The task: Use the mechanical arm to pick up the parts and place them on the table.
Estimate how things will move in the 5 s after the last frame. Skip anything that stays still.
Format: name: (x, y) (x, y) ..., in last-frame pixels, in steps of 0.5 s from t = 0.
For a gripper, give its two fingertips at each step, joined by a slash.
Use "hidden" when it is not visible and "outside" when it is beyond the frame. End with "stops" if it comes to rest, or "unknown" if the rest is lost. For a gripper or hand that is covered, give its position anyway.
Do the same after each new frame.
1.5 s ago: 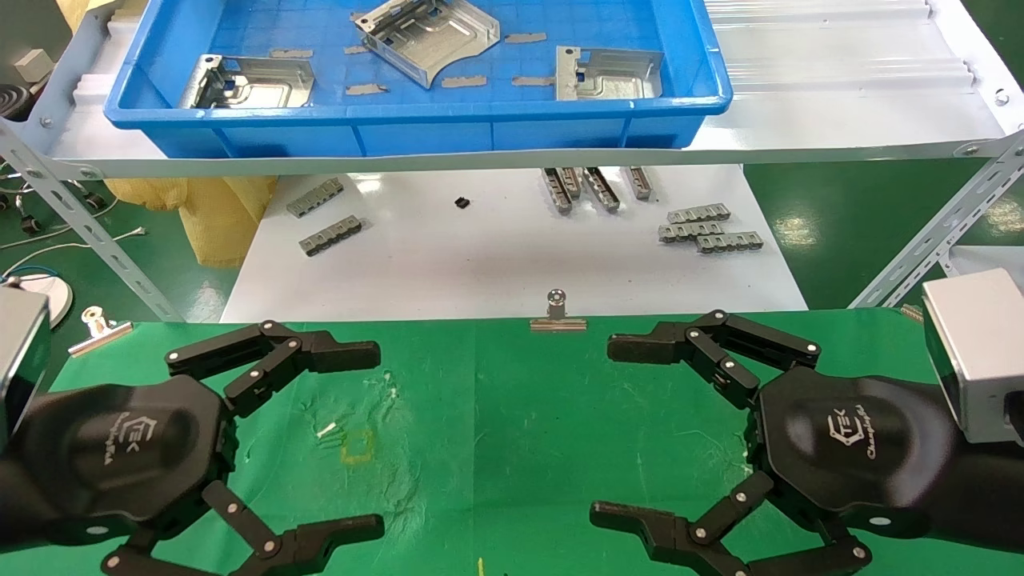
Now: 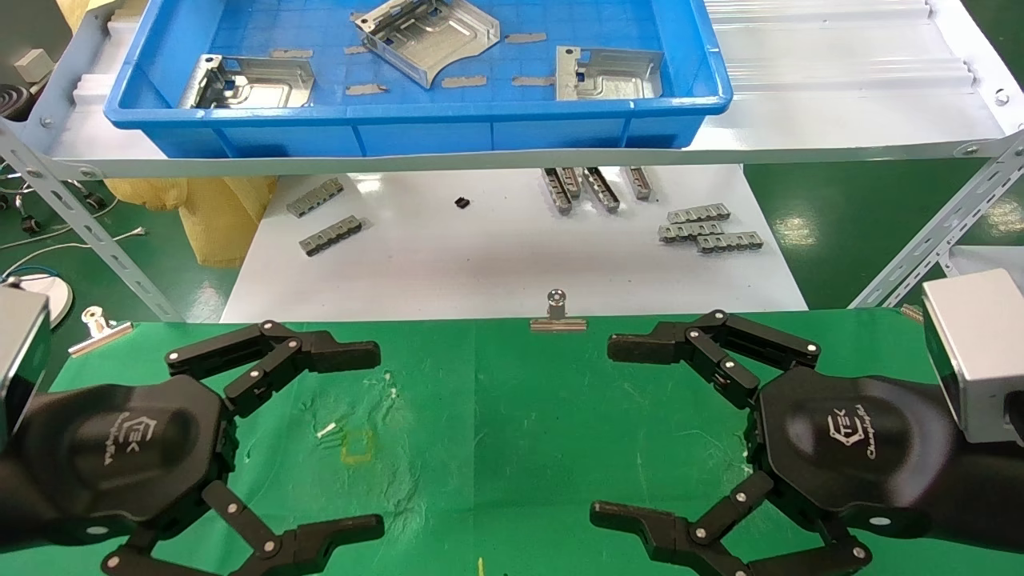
stamped silver metal bracket: (427, 34) (427, 34) (427, 34) (427, 34) (427, 34) (427, 34) (427, 34) (427, 34) (427, 34) (430, 31) (446, 15)
left gripper: (379, 354)/(382, 526) (379, 354)/(382, 526) (379, 354)/(382, 526) (379, 354)/(382, 526) (379, 354)/(382, 526) (378, 220)/(400, 359) (381, 33)/(424, 111) (399, 0)/(428, 13) (398, 2)/(418, 28) (408, 10)/(414, 24) outside
right gripper: (608, 347)/(590, 514) (608, 347)/(590, 514) (601, 356)/(586, 500) (590, 372)/(578, 476) (579, 387)/(570, 453) (574, 401)/(568, 436) (573, 411)/(571, 426) stops

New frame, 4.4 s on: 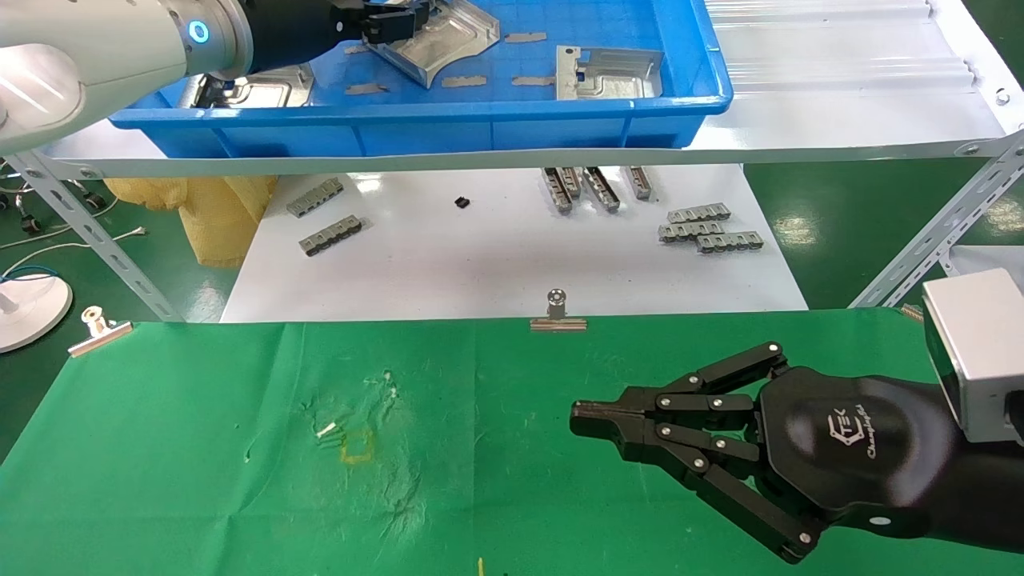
stamped silver metal bracket: (427, 34) (442, 18) (458, 3) (462, 44) (434, 210) (375, 403) (346, 446) stops
left gripper: (408, 10)/(414, 24) outside outside (450, 13)/(453, 26) (445, 150)/(448, 165) (384, 340)/(383, 362) (359, 384)/(357, 406) (358, 353)/(362, 398) (335, 322)/(352, 393) (332, 309)/(354, 398) (343, 304)/(364, 406)
right gripper: (573, 411)/(571, 426) (573, 411)/(571, 426) (573, 411)/(571, 426) (575, 395)/(568, 443) (586, 369)/(573, 476) (603, 351)/(585, 506) (608, 347)/(590, 514) stops

